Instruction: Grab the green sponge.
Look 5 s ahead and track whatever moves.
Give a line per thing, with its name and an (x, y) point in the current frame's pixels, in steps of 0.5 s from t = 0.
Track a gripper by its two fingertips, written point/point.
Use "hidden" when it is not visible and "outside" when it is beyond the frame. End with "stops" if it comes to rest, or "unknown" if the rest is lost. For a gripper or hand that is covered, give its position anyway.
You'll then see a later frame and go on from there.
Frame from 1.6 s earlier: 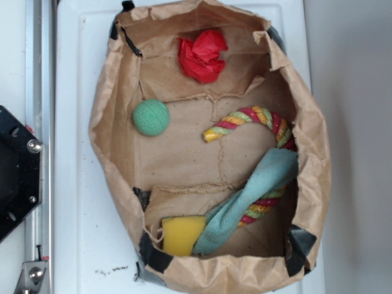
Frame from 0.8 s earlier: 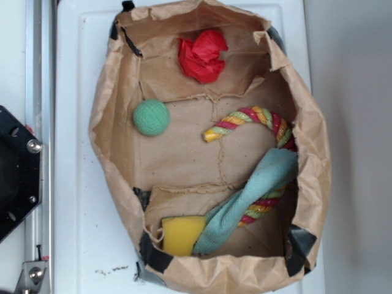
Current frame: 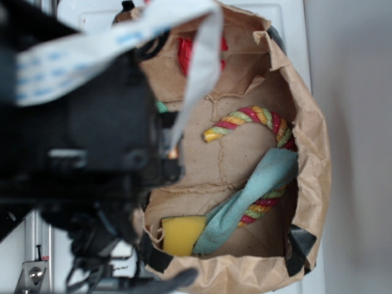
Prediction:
black robot gripper: (101, 184)/(101, 129) (120, 186)/(120, 131) (140, 184)/(140, 129) (162, 178)/(162, 124) (184, 171)/(184, 119) (193, 173)/(193, 122) (190, 178)/(190, 130) (184, 180)/(184, 134) (181, 184)/(181, 138) (181, 183)/(181, 137) (184, 189)/(184, 143)

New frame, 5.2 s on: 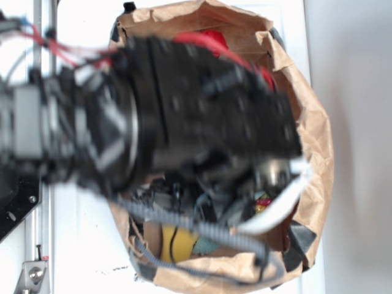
yellow and green sponge: (183, 236) (183, 236) (183, 239) (182, 245) hidden hidden hidden hidden hidden hidden hidden
light blue cloth: (247, 198) (247, 198) (245, 197) (242, 194) (241, 194) (241, 194) (241, 194) (241, 194) (241, 194) (240, 193) (236, 191)
black robot gripper: (187, 196)/(187, 150) (187, 209)/(187, 163) (185, 224)/(185, 178) (181, 240)/(181, 194) (175, 249)/(175, 203) (173, 251)/(173, 205) (173, 253)/(173, 207) (175, 253)/(175, 210) (178, 250)/(178, 212) (179, 248)/(179, 214) (168, 245)/(168, 214)

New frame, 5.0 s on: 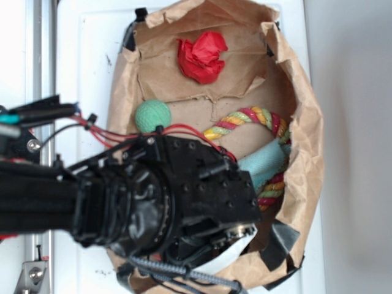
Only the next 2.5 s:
yellow and green sponge: hidden hidden (129, 170) (129, 160) (164, 137) (200, 117)
black robot gripper: (168, 245)/(168, 214) (158, 222)/(158, 191) (144, 197)/(144, 165) (138, 177)/(138, 144) (173, 154)/(173, 120) (208, 135)/(208, 99)

